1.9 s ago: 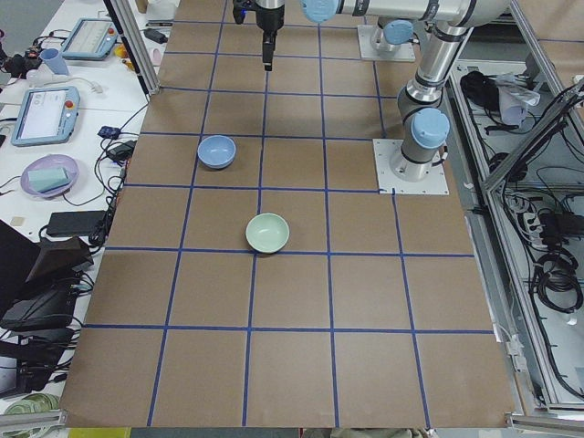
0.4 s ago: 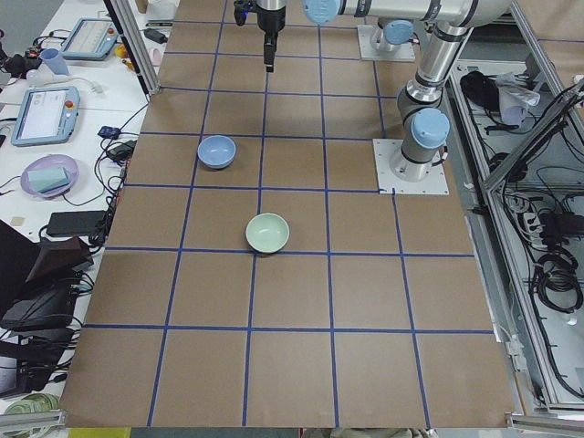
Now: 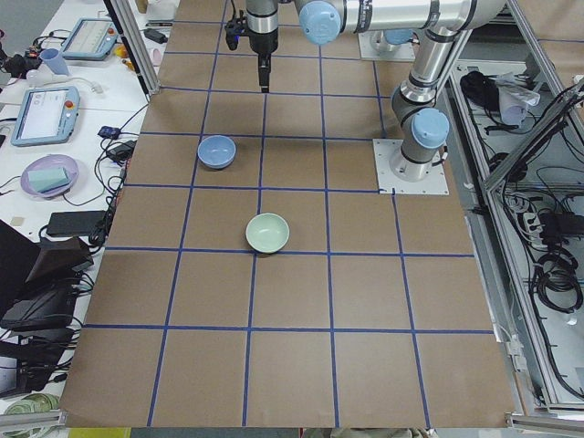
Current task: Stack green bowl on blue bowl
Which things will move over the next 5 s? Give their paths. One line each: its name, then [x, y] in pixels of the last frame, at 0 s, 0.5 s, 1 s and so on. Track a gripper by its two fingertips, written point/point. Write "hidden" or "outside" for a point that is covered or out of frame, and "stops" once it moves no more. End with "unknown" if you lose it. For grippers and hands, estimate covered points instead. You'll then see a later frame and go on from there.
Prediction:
robot's left gripper: [266, 93]/[267, 72] [265, 135]/[266, 112] [267, 180]/[268, 154] [266, 224]/[267, 198] [267, 252]/[268, 225] [264, 261]/[266, 234] [264, 263]/[268, 237] [265, 263]/[269, 237] [267, 263]/[270, 238] [268, 259]/[270, 243] [267, 255]/[268, 249]

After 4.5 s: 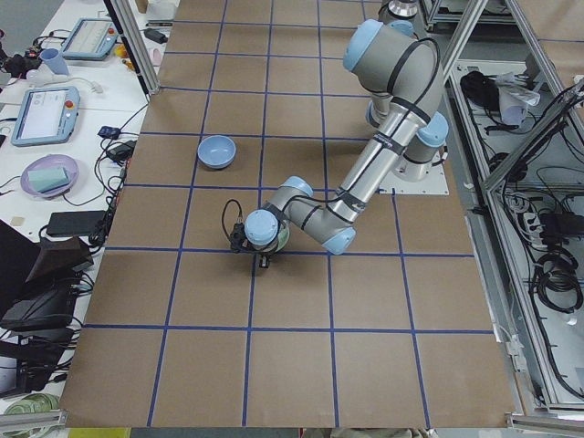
green bowl: [267, 233] [268, 230] [268, 227] [267, 222] [258, 197] [240, 171] [222, 145] [212, 136] [210, 139] [212, 142] [214, 145]
robot's left gripper: [268, 259]/[270, 244] [267, 255]/[268, 249] [267, 253]/[267, 249] [266, 244]/[267, 241] [255, 219]/[256, 215] [237, 184]/[237, 181] [221, 160]/[221, 157] [211, 155]/[211, 152] [210, 155]/[210, 152] [217, 158]/[216, 155] [217, 159]/[217, 156]

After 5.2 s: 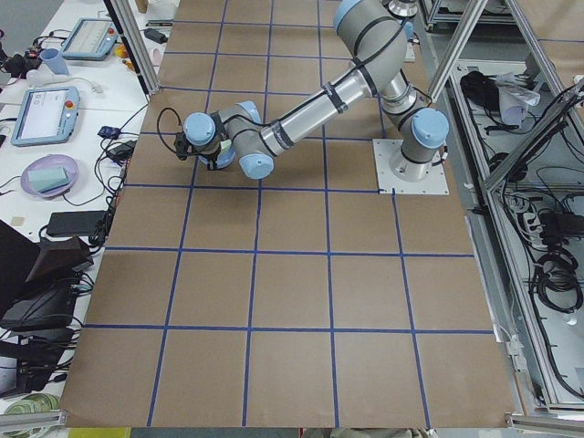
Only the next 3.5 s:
robot's left gripper: [215, 159]/[215, 156] [214, 161]/[214, 158] [215, 167]/[213, 152] [213, 162]/[211, 137] [223, 138]/[221, 114] [241, 103]/[240, 81] [260, 79]/[260, 60] [264, 70]/[265, 52]

